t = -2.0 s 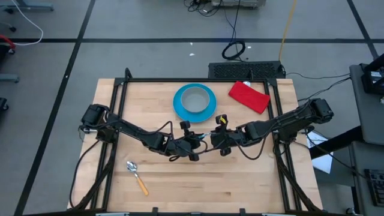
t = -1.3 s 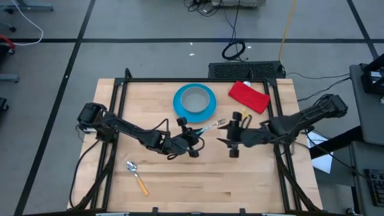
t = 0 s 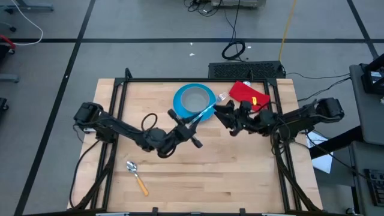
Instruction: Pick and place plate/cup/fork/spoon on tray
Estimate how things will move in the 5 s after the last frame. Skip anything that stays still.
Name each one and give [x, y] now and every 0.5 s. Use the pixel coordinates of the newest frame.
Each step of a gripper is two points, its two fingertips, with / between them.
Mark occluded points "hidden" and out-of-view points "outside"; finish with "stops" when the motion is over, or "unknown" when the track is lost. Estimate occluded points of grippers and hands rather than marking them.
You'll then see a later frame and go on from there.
robot's left gripper: [201, 113]/[202, 114] [201, 111]/[202, 113] [202, 110]/[203, 112] [201, 110]/[204, 114] [194, 109]/[201, 116] [197, 107]/[204, 115] [201, 107]/[206, 113] [201, 107]/[204, 111] [202, 108]/[203, 108] [202, 107]/[204, 108] [202, 110]/[203, 111]
robot's right gripper: [214, 111]/[213, 106] [211, 104]/[210, 100] [211, 101]/[211, 100] [211, 101]/[211, 101] [207, 102]/[208, 102] [206, 104]/[206, 104] stops

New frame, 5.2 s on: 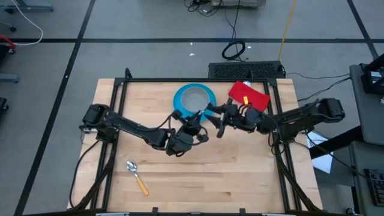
fork with light blue handle: [201, 114] [188, 104] [176, 99] [167, 97] [164, 97] [163, 97] [164, 98] [166, 99] stops
robot's left gripper: [200, 111]/[201, 111] [188, 103]/[189, 104] [173, 101]/[174, 101] [163, 104]/[164, 104] [164, 104]/[165, 104] [164, 103]/[165, 103] [164, 101]/[165, 101] [166, 104]/[167, 104] stops
robot's right gripper: [204, 114]/[207, 108] [211, 126]/[214, 113] [216, 127]/[218, 115] stops

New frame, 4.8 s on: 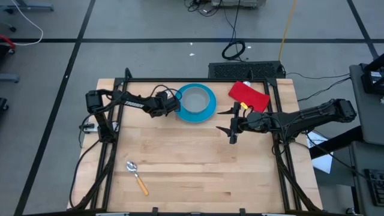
robot's left gripper: [166, 104]/[168, 104] [166, 102]/[170, 102] [163, 100]/[168, 100] [160, 106]/[162, 106] [162, 108]/[163, 108] [162, 110]/[163, 110] [164, 111]/[165, 111] [162, 111]/[164, 111] [160, 118]/[161, 118] [156, 135]/[157, 135] [151, 146]/[152, 147]

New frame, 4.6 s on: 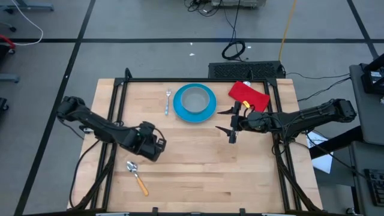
robot's left gripper: [155, 136]/[156, 136] [149, 150]/[150, 151] [142, 169]/[143, 170] [136, 176]/[142, 176] [143, 172]/[150, 173] [134, 181]/[141, 179] [135, 180]/[142, 178] [135, 181]/[141, 179] [136, 181]/[138, 180] [135, 179]/[140, 178] [141, 177]/[144, 176]

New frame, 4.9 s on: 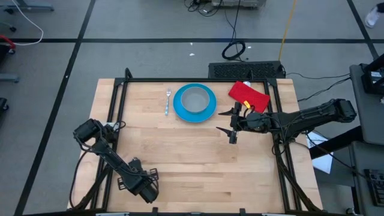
spoon with orange handle: [138, 174] [140, 172] [141, 170] [143, 170] [143, 169] [146, 168] [147, 167] [148, 166] [150, 164] [155, 154] [161, 139]
robot's left gripper: [141, 177]/[143, 177] [141, 175]/[146, 174] [145, 170]/[147, 170] [144, 171]/[147, 171] [145, 169]/[149, 169] [145, 168]/[152, 168] [149, 167]/[151, 167] [147, 166]/[149, 166] [151, 163]/[152, 163] [158, 153]/[159, 153] [165, 137]/[166, 138]
robot's right gripper: [216, 126]/[218, 114] [216, 126]/[218, 114] [216, 126]/[218, 114] [216, 126]/[218, 114] [216, 126]/[218, 114] [216, 126]/[218, 114] [216, 126]/[218, 114] [216, 126]/[218, 114] [214, 126]/[216, 115] [203, 143]/[204, 132] [194, 153]/[193, 142]

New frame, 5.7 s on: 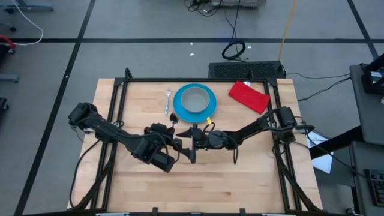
spoon with orange handle: [170, 130] [175, 128] [181, 129] [181, 130] [182, 132] [189, 135] [205, 134] [211, 136] stops
robot's left gripper: [173, 128]/[175, 128] [176, 126]/[178, 127] [182, 126]/[183, 127] [182, 126]/[184, 127] [183, 128]/[184, 130] [177, 133]/[181, 139] [183, 132]/[187, 141] [205, 142]/[204, 149] [214, 135]/[211, 141] [218, 132]/[215, 135] [217, 134]/[216, 135]
robot's right gripper: [174, 149]/[176, 136] [174, 147]/[176, 133] [174, 146]/[175, 136] [174, 142]/[175, 139] [175, 142]/[175, 141] [192, 142]/[192, 141] [216, 140]/[216, 139] [224, 145]/[224, 144] stops

